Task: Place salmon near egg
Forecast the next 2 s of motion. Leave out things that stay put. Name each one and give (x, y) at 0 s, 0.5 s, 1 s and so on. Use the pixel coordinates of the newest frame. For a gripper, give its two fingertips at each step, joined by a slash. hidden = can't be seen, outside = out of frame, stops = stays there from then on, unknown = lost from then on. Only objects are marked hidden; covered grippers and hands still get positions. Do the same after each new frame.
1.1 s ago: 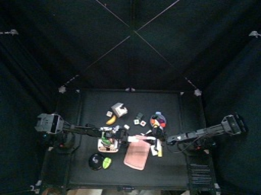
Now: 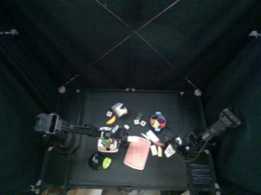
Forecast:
pink salmon slice: (160, 144) (167, 148) (167, 150) (165, 150) (164, 150)
right gripper: (162, 147)/(164, 144) (168, 151)/(170, 149) (167, 154)/(170, 152) (165, 154)/(168, 153) (164, 154)/(167, 152)

